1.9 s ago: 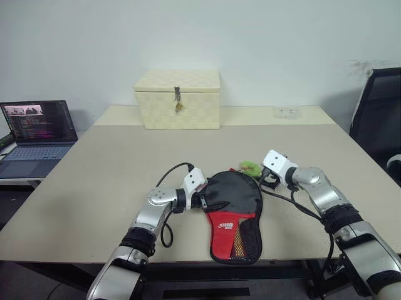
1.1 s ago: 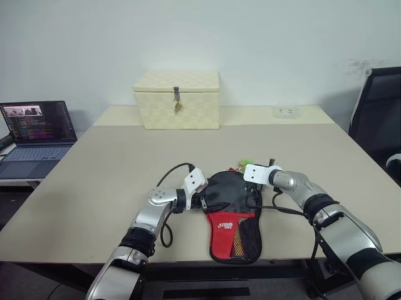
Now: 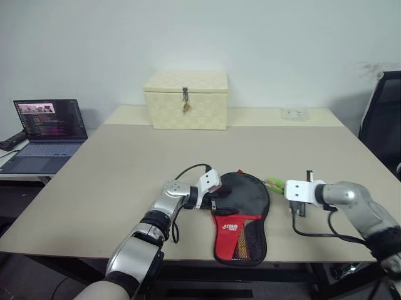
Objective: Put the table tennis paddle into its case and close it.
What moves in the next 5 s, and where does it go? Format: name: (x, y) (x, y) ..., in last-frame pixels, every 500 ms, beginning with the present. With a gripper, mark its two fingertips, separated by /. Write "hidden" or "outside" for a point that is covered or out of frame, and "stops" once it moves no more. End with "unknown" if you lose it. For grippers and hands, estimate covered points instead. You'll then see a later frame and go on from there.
black and red paddle case: (241, 216) (243, 217) (244, 223) (244, 226) (241, 227) (238, 227) (233, 222) (227, 215) (230, 213) stops
green plush zipper keychain: (276, 186) (291, 246) (280, 269) (261, 276) (259, 275) (257, 275) (257, 252) (261, 215) (265, 208) stops
left gripper: (239, 211)/(232, 189) (241, 212)/(234, 191) (242, 214)/(236, 192) (240, 216)/(235, 193) (227, 222)/(224, 196) (214, 229)/(213, 199) (212, 229)/(211, 200) (213, 228)/(211, 199) (224, 223)/(221, 196) (234, 221)/(231, 196) (236, 218)/(233, 195)
right gripper: (283, 191)/(284, 187) (296, 255)/(297, 251) (282, 268)/(283, 259) (270, 269)/(274, 245) (268, 238)/(271, 223) (267, 207)/(269, 202) (256, 193)/(257, 189) (240, 181)/(241, 176) (247, 179)/(254, 171) (265, 189)/(278, 177) (268, 210)/(277, 193)

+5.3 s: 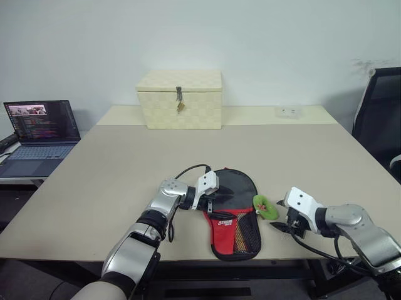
black and red paddle case: (232, 212) (234, 212) (237, 213) (239, 215) (240, 216) (239, 216) (239, 216) (240, 217) (239, 218) (235, 217) (231, 216)
green plush zipper keychain: (266, 208) (266, 203) (281, 214) (286, 227) (287, 239) (286, 243) (288, 246) (288, 267) (275, 288) (262, 286) (248, 284)
left gripper: (237, 216)/(234, 195) (238, 216)/(235, 195) (243, 216)/(238, 196) (246, 217)/(240, 197) (248, 217)/(241, 198) (248, 217)/(241, 199) (247, 218)/(241, 199) (248, 218)/(242, 200) (242, 216)/(235, 198) (227, 211)/(218, 192) (212, 205)/(201, 185)
right gripper: (269, 223)/(276, 202) (274, 210)/(276, 205) (292, 222)/(294, 219) (296, 228)/(299, 221) (294, 233)/(300, 219) (290, 236)/(296, 223) (286, 243)/(290, 232) (285, 263)/(289, 255) (275, 273)/(280, 263) (270, 237)/(276, 226) (264, 201)/(271, 189)

